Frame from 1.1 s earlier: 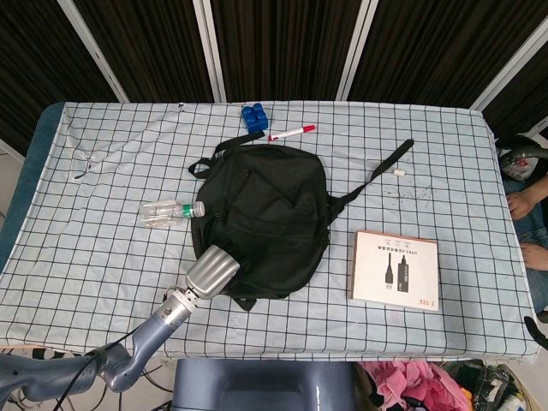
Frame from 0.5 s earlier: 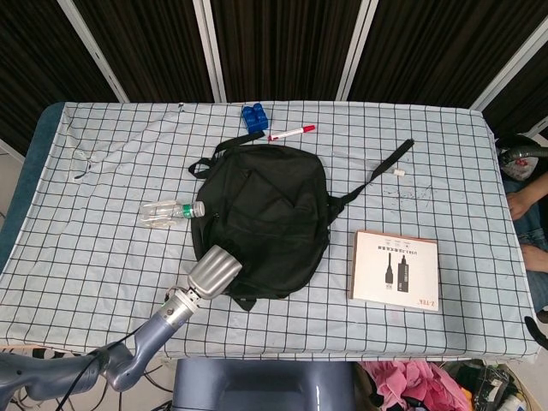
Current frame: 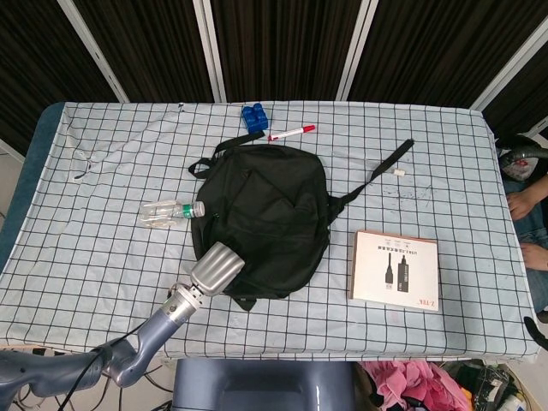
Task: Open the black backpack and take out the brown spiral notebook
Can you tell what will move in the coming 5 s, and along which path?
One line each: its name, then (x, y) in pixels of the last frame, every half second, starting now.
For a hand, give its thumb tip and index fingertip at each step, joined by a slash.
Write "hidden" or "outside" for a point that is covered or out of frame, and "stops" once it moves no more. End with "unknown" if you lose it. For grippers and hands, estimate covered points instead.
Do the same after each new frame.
left robot hand: (241, 271)/(247, 263) (246, 253)/(253, 246) (246, 224)/(253, 216) (237, 190)/(243, 181) (239, 182)/(246, 172) (242, 181)/(249, 171) (239, 179)/(246, 169) stops
right robot hand: (526, 319)/(546, 266) (515, 319)/(535, 263) (474, 320)/(481, 263) (420, 311)/(403, 255) (355, 298)/(321, 250) (316, 287)/(280, 245) (288, 283)/(255, 247) (282, 275)/(254, 242) (274, 278)/(244, 251) (269, 274)/(237, 252) (267, 269)/(245, 248)

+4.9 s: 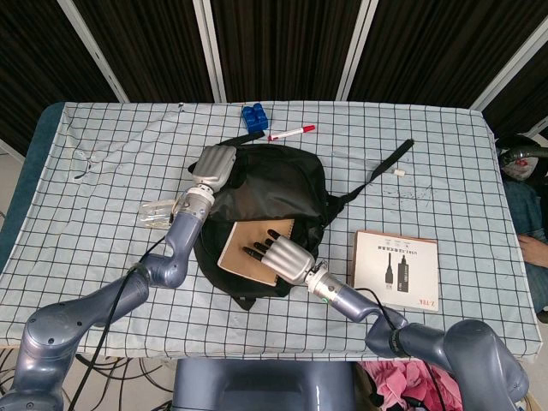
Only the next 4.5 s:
brown spiral notebook: (256, 247) (254, 245) (254, 242) (259, 243) (266, 247) (341, 222) (413, 170) (375, 167) (314, 184) (283, 205)
left robot hand: (239, 177)/(247, 168) (239, 177)/(247, 168) (240, 178)/(247, 169) (237, 179)/(244, 170) (235, 181)/(241, 172) (238, 185)/(245, 176) (241, 193)/(249, 183) (203, 215)/(221, 176) (175, 215)/(191, 157) (174, 209)/(188, 152)
right robot hand: (267, 270)/(243, 248) (267, 264)/(253, 249) (269, 259)/(260, 250) (277, 255)/(270, 246) (289, 249)/(284, 238) (369, 223)/(367, 208) (441, 176)/(443, 160) (396, 168)/(396, 152) (331, 188)/(328, 173) (295, 215)/(289, 204)

